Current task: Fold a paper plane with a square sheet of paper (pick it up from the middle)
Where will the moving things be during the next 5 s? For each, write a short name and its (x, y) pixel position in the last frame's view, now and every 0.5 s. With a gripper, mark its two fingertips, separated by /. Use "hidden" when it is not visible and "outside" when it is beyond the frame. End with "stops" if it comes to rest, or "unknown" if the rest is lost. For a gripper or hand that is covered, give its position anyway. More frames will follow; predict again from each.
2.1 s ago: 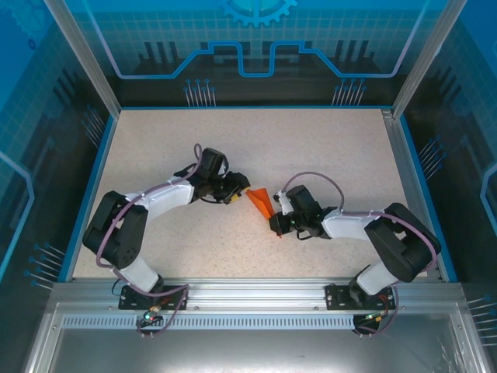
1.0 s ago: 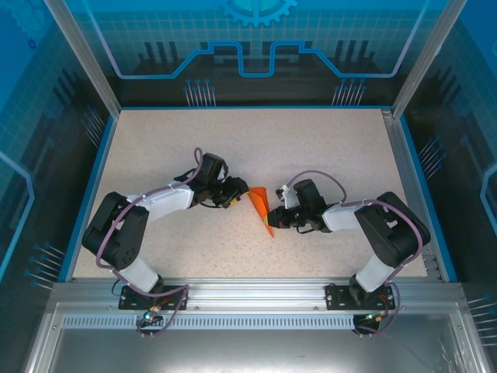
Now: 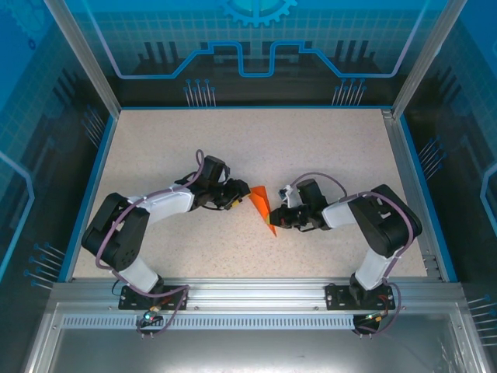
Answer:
robot's left gripper: (241, 200)/(249, 194) (244, 199)/(252, 193) (251, 202)/(258, 197) (252, 203)/(259, 198) (255, 204)/(261, 199) (254, 206)/(261, 201) (254, 205)/(261, 200) (257, 203)/(264, 199) (263, 205)/(270, 201) (264, 207)/(271, 203) (265, 209)/(272, 205)

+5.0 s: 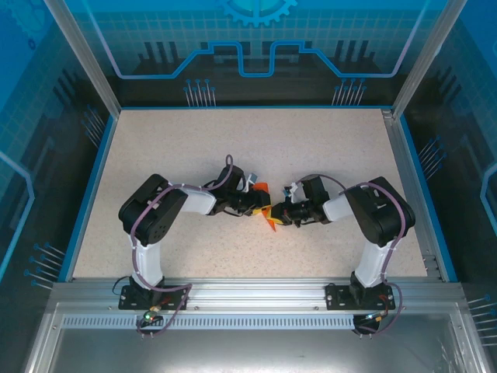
robot's right gripper: (268, 217)/(268, 218) (270, 220)/(272, 221) (270, 221)/(273, 223) (273, 225)/(274, 225) (273, 225)/(275, 226) (276, 228)/(277, 228) (276, 229)/(278, 229) (275, 229)/(279, 230) (278, 231)/(279, 231) (273, 220)/(275, 220) (271, 226)/(272, 226)

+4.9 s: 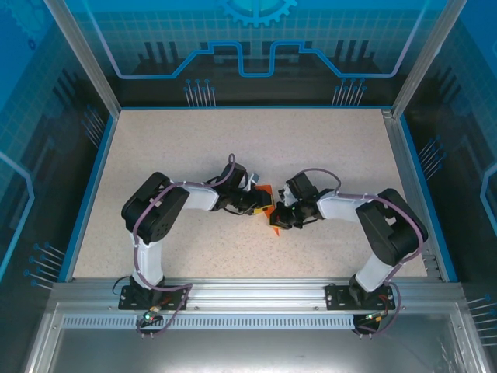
robot's left gripper: (266, 209)/(272, 205) (266, 209)/(272, 205) (266, 209)/(272, 205) (266, 209)/(272, 205) (266, 209)/(272, 205) (266, 204)/(273, 200) (266, 202)/(274, 198) (264, 201)/(271, 197) (261, 193)/(268, 189) (250, 183)/(257, 179) (259, 178)/(266, 175)

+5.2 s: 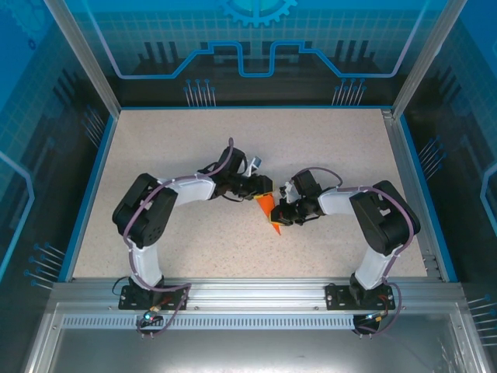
robot's left gripper: (267, 193)/(274, 190) (264, 201)/(271, 198) (264, 201)/(270, 198) (264, 201)/(269, 198) (264, 201)/(269, 198) (264, 201)/(269, 198) (264, 201)/(269, 198) (264, 201)/(269, 198) (260, 198)/(266, 195) (242, 183)/(249, 178) (242, 190)/(256, 184)
robot's right gripper: (271, 221)/(271, 221) (272, 222)/(272, 222) (274, 228)/(275, 228) (277, 234)/(278, 234) (279, 237)/(280, 237) (279, 235)/(281, 236) (281, 240)/(283, 240) (276, 229)/(278, 230) (276, 232)/(276, 232) (275, 232)/(275, 232) (281, 213)/(287, 215)

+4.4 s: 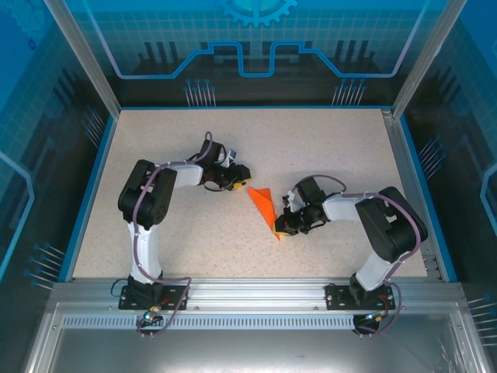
orange paper plane: (265, 207) (265, 207) (265, 208) (266, 208) (265, 208) (265, 208) (265, 208) (266, 199) (268, 193) stops
robot's left gripper: (245, 184)/(251, 179) (239, 184)/(252, 177) (243, 201)/(262, 195) (249, 206)/(266, 201) (243, 211)/(255, 207) (242, 212)/(252, 208) (241, 211)/(252, 208) (226, 203)/(237, 198) (213, 201)/(224, 196) stops
robot's right gripper: (275, 232)/(275, 232) (276, 220)/(281, 221) (299, 211)/(307, 216) (289, 217)/(298, 221) (273, 214)/(284, 217) (265, 216)/(274, 217) (263, 217)/(269, 218) (267, 211)/(267, 211) (269, 195)/(270, 195) (269, 198)/(272, 197) (268, 200)/(274, 200)

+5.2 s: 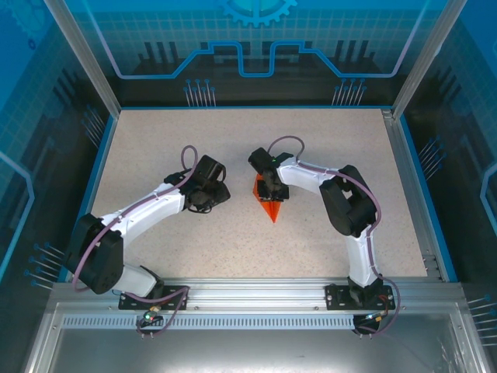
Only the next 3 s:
robot's left gripper: (212, 201)/(223, 195) (211, 201)/(223, 195) (210, 199)/(223, 193) (168, 187)/(196, 177) (143, 185)/(170, 178) (153, 177)/(179, 173) (156, 176)/(182, 172)
robot's right gripper: (267, 200)/(274, 200) (266, 199)/(274, 200) (263, 187)/(278, 188) (329, 165)/(354, 168) (332, 183)/(355, 182) (319, 181)/(342, 176) (319, 177)/(345, 172)

